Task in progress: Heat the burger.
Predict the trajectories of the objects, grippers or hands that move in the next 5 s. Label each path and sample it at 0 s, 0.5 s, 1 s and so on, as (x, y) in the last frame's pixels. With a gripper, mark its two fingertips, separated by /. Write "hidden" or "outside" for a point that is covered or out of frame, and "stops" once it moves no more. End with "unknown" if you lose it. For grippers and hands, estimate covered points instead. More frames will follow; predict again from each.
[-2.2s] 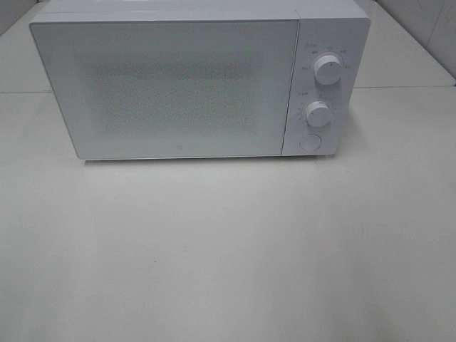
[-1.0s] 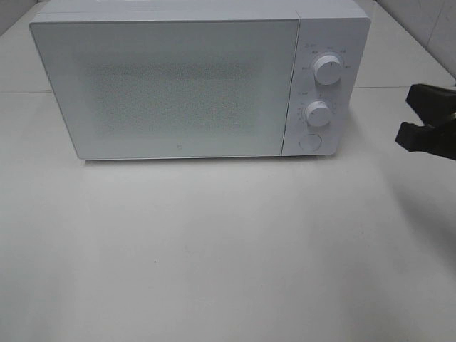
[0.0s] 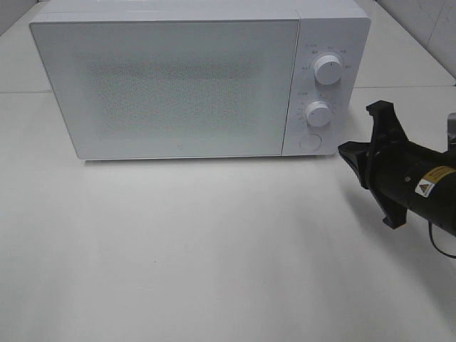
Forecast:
white microwave door: (171, 91) (171, 91) (171, 91) (171, 91) (171, 91) (171, 91) (160, 103) (133, 132) (105, 161) (103, 163) (101, 165)
right gripper: (341, 146)/(340, 151) (309, 143)/(309, 149) (307, 142)/(307, 148) (305, 142)/(305, 147) (301, 141)/(301, 146) (302, 141)/(302, 146) (301, 141)/(301, 146) (300, 141)/(300, 146) (300, 141)/(300, 146) (305, 142)/(305, 147) (312, 146)/(312, 151)

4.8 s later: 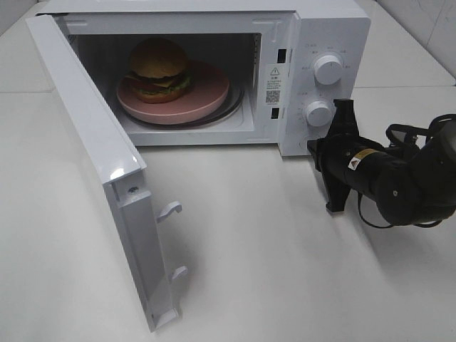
right gripper: (308, 143)/(308, 148) (319, 149)/(319, 154) (329, 146)/(324, 154) (353, 170)/(340, 184) (363, 196)/(338, 218) (325, 175)/(305, 209) (268, 134)/(263, 180) (227, 110)/(228, 158) (199, 100)/(200, 146) (186, 104)/(188, 151) (185, 104)/(187, 152)

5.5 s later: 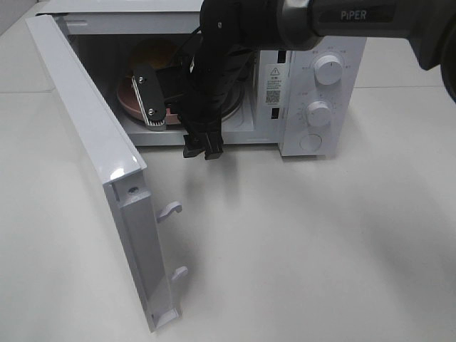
burger: (159, 71) (159, 71) (159, 71) (159, 71) (159, 71) (159, 71) (159, 71) (163, 73) (167, 76) (175, 83) (177, 82)
pink plate: (173, 93) (173, 93) (173, 93) (173, 93) (173, 93) (173, 93) (173, 93) (177, 95) (182, 97) (190, 104) (194, 103)
right gripper: (184, 105)/(185, 154) (182, 103)/(184, 150) (177, 97)/(178, 141) (173, 94)/(173, 136) (173, 101)/(174, 142) (173, 105)/(174, 146) (173, 112)/(173, 136) (176, 119)/(176, 129) (180, 122)/(180, 131) (192, 130)/(192, 139) (200, 131)/(200, 141)

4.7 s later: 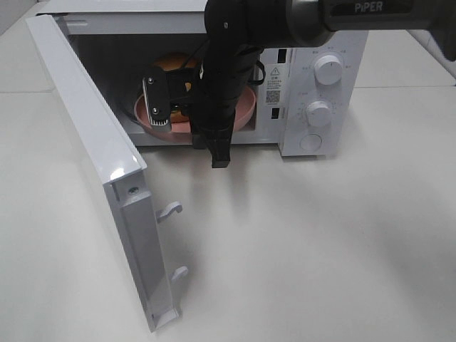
burger: (179, 87) (175, 80) (175, 78) (180, 79) (200, 84) (241, 93) (289, 100) (327, 93) (379, 85) (443, 96) hidden
pink plate: (195, 108) (194, 101) (194, 102) (200, 104) (222, 111) (262, 124) (310, 136) (347, 134) (396, 127) (446, 130) hidden
right gripper: (198, 135)/(198, 144) (202, 130)/(202, 140) (210, 132)/(211, 142) (224, 133)/(226, 144) (253, 138)/(255, 150) (301, 151)/(302, 163) (356, 162)/(358, 175) (401, 161)/(402, 174) (442, 153)/(443, 167) outside outside

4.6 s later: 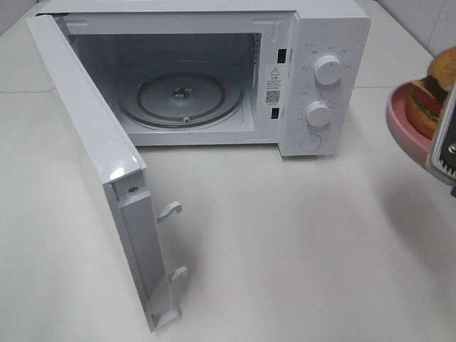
pink plate: (455, 131) hidden hidden hidden hidden hidden hidden (455, 219) stops
right gripper: outside outside outside outside (453, 219)/(438, 245) (439, 211)/(422, 242) (410, 190)/(415, 221) (427, 161)/(433, 193) (450, 174)/(449, 194) outside outside

